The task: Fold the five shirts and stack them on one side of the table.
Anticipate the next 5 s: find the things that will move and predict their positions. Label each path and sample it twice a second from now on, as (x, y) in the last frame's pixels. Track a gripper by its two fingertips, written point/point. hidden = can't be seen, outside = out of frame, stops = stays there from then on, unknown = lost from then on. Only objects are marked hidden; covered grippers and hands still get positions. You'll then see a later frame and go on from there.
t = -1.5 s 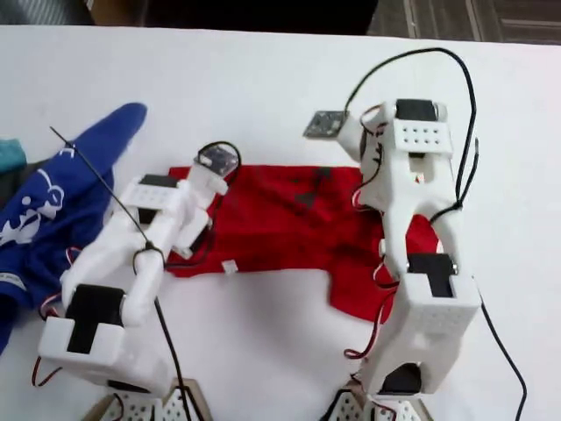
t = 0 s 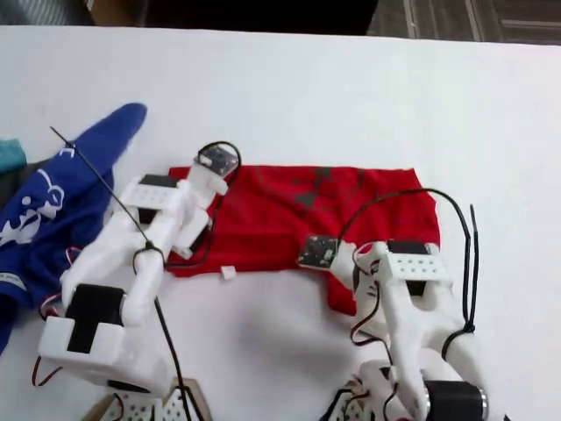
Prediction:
red shirt: (316, 228) (315, 227) (314, 225) (310, 222) (305, 216) (301, 211) stops
right gripper: (367, 312)/(396, 302) (372, 302)/(393, 295) (376, 293)/(389, 288) (380, 272)/(388, 268) (380, 233)/(388, 229) (375, 199)/(384, 195) (375, 179)/(391, 175) (389, 190)/(406, 187) (403, 199)/(420, 195) (406, 195)/(425, 189) (393, 216)/(415, 209)

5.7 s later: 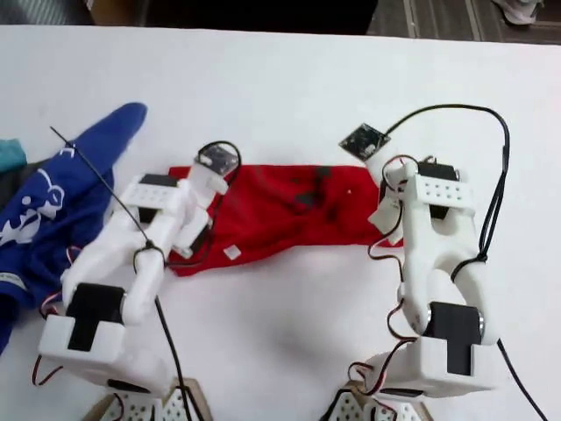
red shirt: (301, 211) (301, 211) (301, 211) (301, 211) (301, 211) (301, 211) (301, 211) (301, 211) (301, 211) (294, 211) (278, 211)
left gripper: (184, 226)/(197, 236) (146, 192)/(157, 196) (137, 199)/(160, 203) (141, 214)/(175, 220) (147, 211)/(183, 216) (155, 214)/(185, 218) (162, 217)/(188, 220) (171, 219)/(189, 221) (181, 219)/(191, 220) (177, 217)/(185, 219) (156, 216)/(164, 218)
right gripper: (386, 228)/(410, 218) (350, 215)/(376, 203) (363, 211)/(389, 202) (405, 233)/(433, 226) (399, 264)/(426, 258) (397, 271)/(424, 265) (396, 277)/(422, 271) (395, 282)/(422, 276) (405, 284)/(431, 279) (414, 289)/(440, 285) (408, 302)/(433, 299)

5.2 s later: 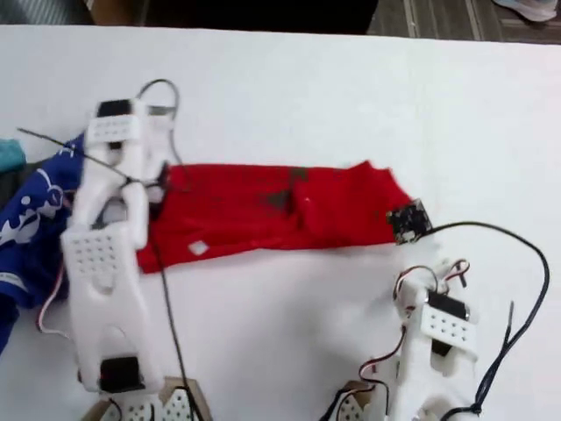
red shirt: (272, 211) (271, 209) (314, 207) (328, 207) stops
left gripper: (148, 216)/(156, 218) (188, 194)/(195, 196) (285, 169)/(292, 174) (342, 178)/(349, 184) (303, 161)/(316, 168) (243, 135)/(262, 144) (205, 159)/(222, 166) (171, 229)/(187, 235) (166, 247)/(181, 252) (166, 247)/(181, 252) (160, 247)/(175, 252)
right gripper: (406, 307)/(430, 304) (416, 307)/(441, 306) (446, 319)/(472, 323) (452, 321)/(478, 327) (445, 311)/(470, 315) (436, 298)/(461, 301) (369, 208)/(395, 200) (320, 167)/(347, 158) (291, 175)/(320, 166) (320, 182)/(330, 178) (345, 211)/(354, 208)

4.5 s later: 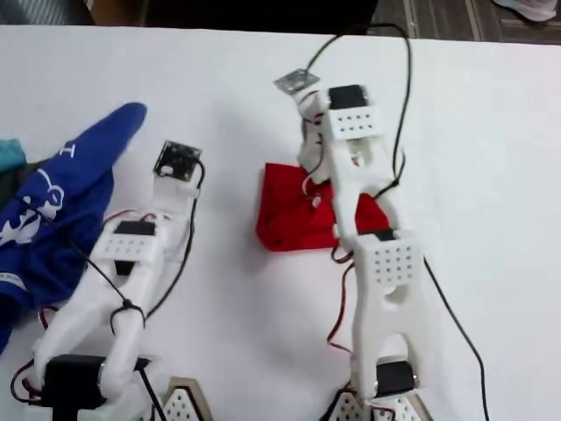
red shirt: (330, 207) (330, 207) (330, 207) (330, 207) (333, 206) (337, 215) (337, 225) (337, 225) (336, 224) (337, 218) (342, 199)
right gripper: (320, 182)/(330, 178) (345, 211)/(354, 208) (341, 217)/(354, 211) (322, 189)/(336, 182) (359, 198)/(367, 195) (388, 228)/(398, 225) (380, 198)/(405, 190) (378, 196)/(401, 191) (380, 193)/(398, 190) (385, 183)/(395, 181) (383, 148)/(393, 145)

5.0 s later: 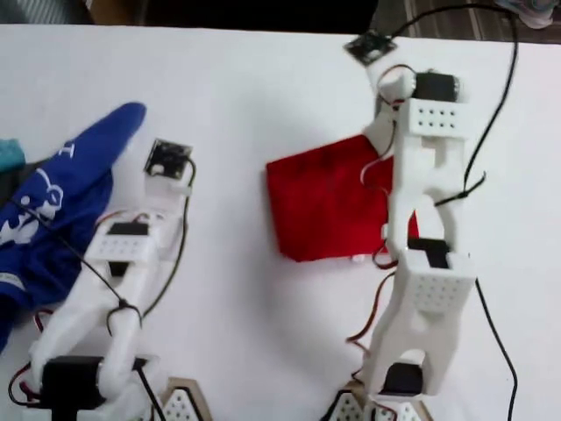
red shirt: (342, 199) (337, 200) (337, 200) (337, 201) (337, 202) (337, 203) (337, 205) (338, 205) (377, 206) (440, 207) (489, 208)
right gripper: (383, 148)/(393, 145) (372, 153)/(386, 147) (365, 143)/(386, 138) (363, 178)/(384, 174) (376, 177)/(398, 175) (373, 192)/(392, 191) (370, 195)/(384, 193) (374, 194)/(384, 192) (416, 193)/(424, 193) (480, 192)/(488, 193) (530, 192)/(539, 194)

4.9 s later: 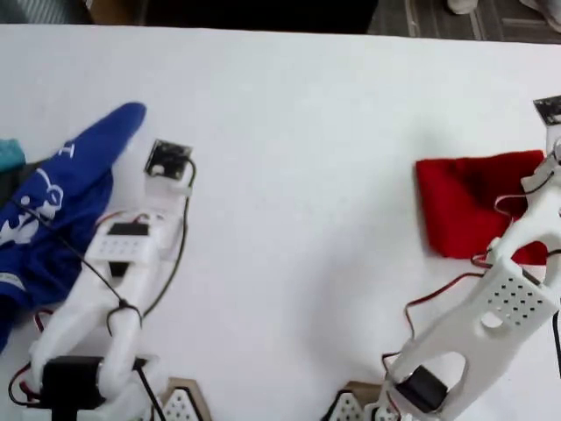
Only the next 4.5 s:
blue shirt with white print: (54, 221) (54, 221) (54, 221) (54, 221) (54, 221) (54, 221) (54, 219) (76, 214) (137, 210) (205, 205)
left gripper: (160, 247)/(175, 252) (160, 247)/(175, 252) (119, 236)/(136, 237) (74, 236)/(94, 233) (28, 278)/(57, 273) (43, 295)/(75, 292) (47, 283)/(62, 280) (96, 238)/(104, 239) (195, 190)/(203, 194) (255, 178)/(262, 184)
right gripper: (531, 192)/(539, 194) (524, 190)/(539, 195) (457, 187)/(475, 189) (398, 198)/(419, 195) (376, 250)/(399, 241) (376, 254)/(399, 245) (380, 257)/(403, 249) (385, 258)/(407, 251) (385, 259)/(408, 253) (390, 264)/(413, 259)

